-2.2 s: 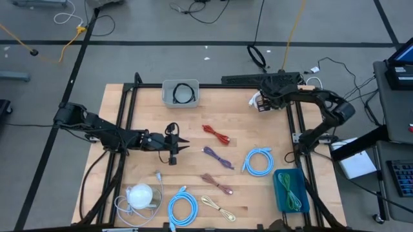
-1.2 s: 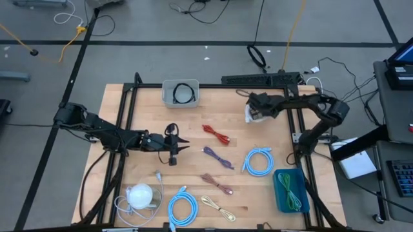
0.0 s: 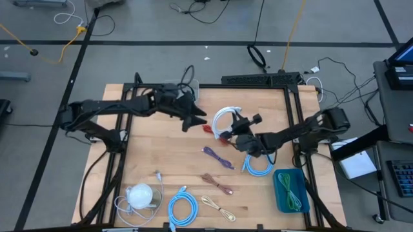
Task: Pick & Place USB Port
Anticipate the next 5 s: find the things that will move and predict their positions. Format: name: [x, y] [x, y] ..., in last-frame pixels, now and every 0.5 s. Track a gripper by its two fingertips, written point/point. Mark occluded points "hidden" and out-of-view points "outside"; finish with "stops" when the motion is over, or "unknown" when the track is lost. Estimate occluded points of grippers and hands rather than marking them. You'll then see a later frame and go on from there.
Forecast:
coiled white cable: [226, 122] [221, 122] [219, 122] [219, 122] [219, 122] [217, 121] [214, 118] [203, 109] [184, 97] [178, 85] [179, 83]
robot's left gripper: [207, 114]/[208, 122] [205, 105]/[207, 112] [210, 112]/[212, 119] [209, 111]/[210, 118] [209, 111]/[211, 120] [208, 109]/[212, 119] [212, 113]/[215, 121] [193, 102]/[194, 104] [183, 94]/[183, 95] [174, 81]/[174, 82] [176, 85]/[176, 86]
robot's right gripper: [233, 112]/[234, 111] [229, 112]/[230, 111] [226, 111]/[227, 110] [227, 111]/[228, 110] [225, 112]/[226, 111] [225, 111]/[226, 110] [224, 111]/[225, 110] [219, 118]/[225, 114] [220, 131]/[227, 126] [217, 135]/[223, 129] [216, 135]/[222, 130]

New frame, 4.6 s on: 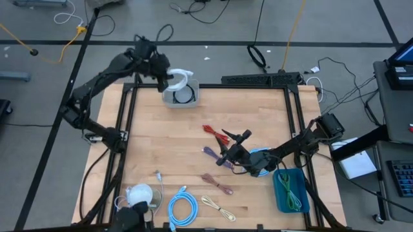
coiled white cable: [176, 80] [180, 84] [182, 87] [181, 90] [181, 93] [181, 93] [181, 93] [181, 93] [181, 92] stops
robot's left gripper: [174, 77]/[174, 78] [176, 86]/[176, 87] [181, 83]/[181, 84] [181, 90]/[181, 91] [181, 88]/[181, 89] [183, 90]/[184, 94] [183, 91]/[183, 92] [181, 94]/[182, 95] [182, 85]/[184, 89] [180, 81]/[181, 85] [180, 75]/[181, 76]

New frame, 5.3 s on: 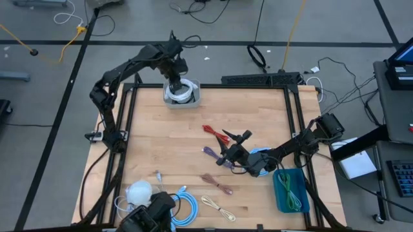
robot's left gripper: [180, 81]/[181, 82] [180, 85]/[181, 86] [182, 89]/[182, 90] [182, 85]/[183, 89] [179, 78]/[181, 84] [194, 100]/[194, 101] [203, 145]/[203, 145] [181, 135]/[181, 135] [177, 133]/[177, 133] [183, 138]/[183, 138] [183, 138]/[183, 138]
robot's right gripper: [217, 135]/[223, 130] [217, 135]/[223, 130] [217, 135]/[223, 130] [217, 135]/[223, 130] [217, 135]/[223, 130] [218, 134]/[224, 129] [225, 130]/[232, 126] [223, 125]/[229, 121] [219, 124]/[223, 118] [223, 137]/[225, 130] [215, 134]/[219, 125]

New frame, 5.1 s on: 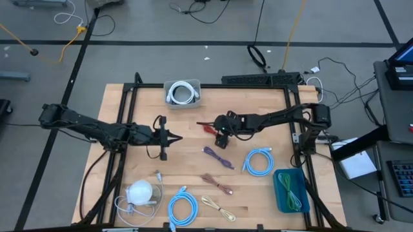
bundled red cable: [216, 135] [217, 135] [242, 137] [273, 140] [284, 174] [288, 186] [293, 188] stops
robot's right gripper: [215, 134]/[219, 125] [217, 139]/[220, 132] [227, 132]/[228, 131] [271, 133]/[272, 133] [292, 178]/[294, 178] [292, 191]/[293, 191] [291, 192]/[296, 191] [295, 185]/[300, 184] [262, 147]/[266, 145] [259, 127]/[261, 123] [279, 151]/[280, 147]

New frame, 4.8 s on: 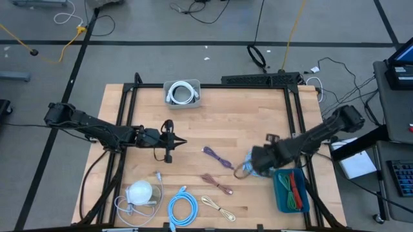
robot's right gripper: [264, 156]/[264, 152] [274, 149]/[275, 145] [256, 124]/[257, 121] [271, 89]/[274, 87] [272, 104]/[274, 102] [260, 143]/[263, 136] [264, 157]/[266, 150] [261, 157]/[263, 150] [262, 155]/[265, 149] [260, 154]/[261, 148] [264, 152]/[266, 146]

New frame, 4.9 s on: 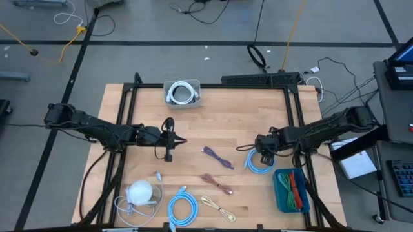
coiled light blue cable: [260, 159] [254, 155] [236, 137] [220, 126] [213, 126] [211, 125] [197, 105] [190, 98] [185, 94] [181, 91] [181, 92]
robot's left gripper: [188, 140]/[188, 141] [188, 140]/[188, 141] [187, 117]/[187, 118] [196, 107]/[197, 111] [204, 114]/[205, 123] [209, 120]/[210, 127] [197, 106]/[198, 107] [186, 90]/[187, 91] [176, 86]/[177, 87] [176, 89]/[176, 90] [178, 91]/[178, 92]
robot's right gripper: [264, 152]/[266, 145] [261, 147]/[262, 145] [240, 119]/[241, 118] [225, 117]/[226, 115] [217, 116]/[218, 115] [216, 116]/[217, 114] [212, 127]/[216, 120] [219, 132]/[223, 125] [219, 130]/[223, 124] [217, 132]/[221, 125] [215, 135]/[219, 128]

